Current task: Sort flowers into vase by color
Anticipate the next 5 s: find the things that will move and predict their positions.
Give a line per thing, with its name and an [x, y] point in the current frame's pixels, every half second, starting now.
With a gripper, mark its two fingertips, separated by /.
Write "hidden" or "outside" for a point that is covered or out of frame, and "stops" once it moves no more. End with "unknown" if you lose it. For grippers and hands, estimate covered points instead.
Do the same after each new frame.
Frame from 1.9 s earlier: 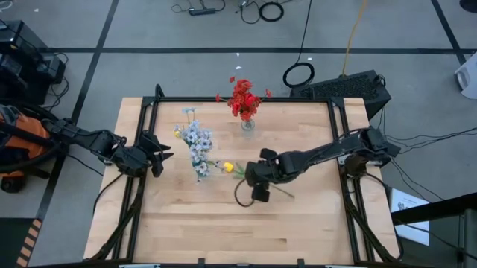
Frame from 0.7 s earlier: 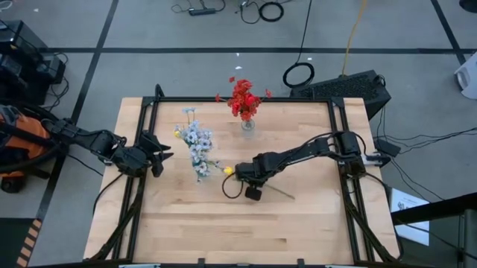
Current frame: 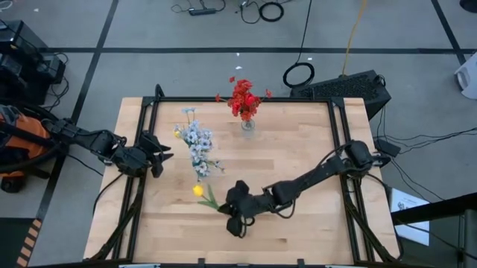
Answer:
yellow tulip with green leaves: [214, 205] [205, 185] [189, 181] [176, 161] [174, 152] [174, 151] [176, 152] [180, 152] [187, 153] [191, 154] [191, 154]
yellow tulip: [185, 143] [185, 143] [185, 143] [185, 143] [185, 143] [186, 144] [191, 149] [197, 153] [204, 155] [208, 156] [208, 156]
light blue flowers: [198, 145] [198, 145] [198, 145] [198, 144] [198, 142] [200, 142] [200, 141] [205, 141] [214, 144] [220, 146] [219, 145]
teal glass vase: [200, 164] [200, 164] [200, 164] hidden hidden hidden hidden [215, 164] [217, 169] stops
robot's left gripper: [171, 149]/[173, 154] [171, 152]/[173, 158] [171, 152]/[173, 158] [171, 152]/[173, 158] [171, 153]/[173, 159] [171, 153]/[173, 159] [171, 154]/[173, 160] [171, 154]/[173, 160] [171, 154]/[173, 160] [175, 154]/[176, 160] [182, 153]/[182, 159]
robot's right gripper: [219, 209]/[219, 209] [207, 192]/[207, 192] [190, 182]/[190, 182] [177, 159]/[177, 159] [180, 149]/[180, 149] [181, 149]/[181, 149] [183, 152]/[183, 152] [187, 152]/[187, 152] [195, 151]/[195, 151] [199, 153]/[199, 153] [197, 156]/[200, 154]

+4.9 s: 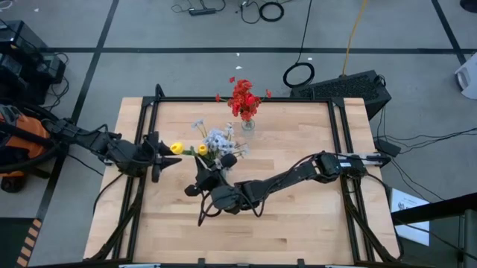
robot's left gripper: [181, 153]/[182, 160] [183, 152]/[183, 159] [183, 152]/[183, 159] [183, 152]/[183, 159] [183, 152]/[183, 159] [188, 154]/[189, 161] [197, 152]/[198, 159] [197, 148]/[198, 155] [198, 152]/[198, 154] [199, 153]/[199, 154] [201, 157]/[201, 157]
robot's right gripper: [198, 155]/[200, 153] [197, 165]/[200, 162] [197, 172]/[200, 169] [215, 191]/[215, 191] [211, 208]/[211, 208] [221, 201]/[221, 201] [258, 183]/[258, 183] [260, 185]/[260, 185] [260, 182]/[260, 182] stops

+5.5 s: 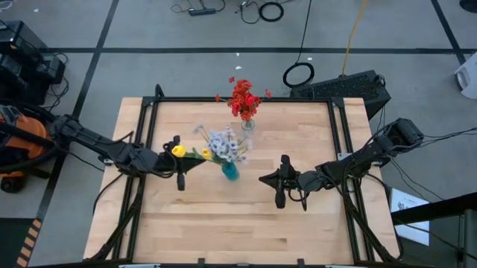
yellow tulip with green leaves: [198, 157] [201, 158] [201, 157] [203, 158] [208, 161] stops
robot's left gripper: [205, 160]/[205, 160] [209, 160]/[209, 160] [209, 161]/[209, 161] [209, 161]/[209, 161] [213, 165]/[213, 165] [219, 169]/[219, 169] [219, 169]/[219, 173] [205, 164]/[206, 170] [197, 158]/[198, 164] [201, 173]/[201, 179] [194, 164]/[193, 170]
robot's right gripper: [259, 179]/[259, 179] [249, 181]/[249, 181] [242, 183]/[244, 177] [235, 180]/[238, 170] [230, 180]/[232, 172] [230, 180]/[232, 172] [230, 180]/[232, 172] [238, 182]/[240, 174] [265, 182]/[265, 181] [275, 187]/[275, 187] [276, 188]/[276, 188]

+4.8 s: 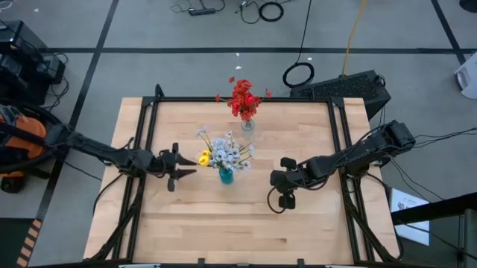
robot's left gripper: [197, 166]/[197, 172] [188, 163]/[187, 169] [187, 157]/[185, 163] stops
robot's right gripper: [276, 187]/[276, 187] [275, 189]/[275, 189] [272, 190]/[272, 190] [278, 190]/[278, 190] [288, 171]/[288, 171] [294, 164]/[294, 164] [297, 160]/[297, 160] stops

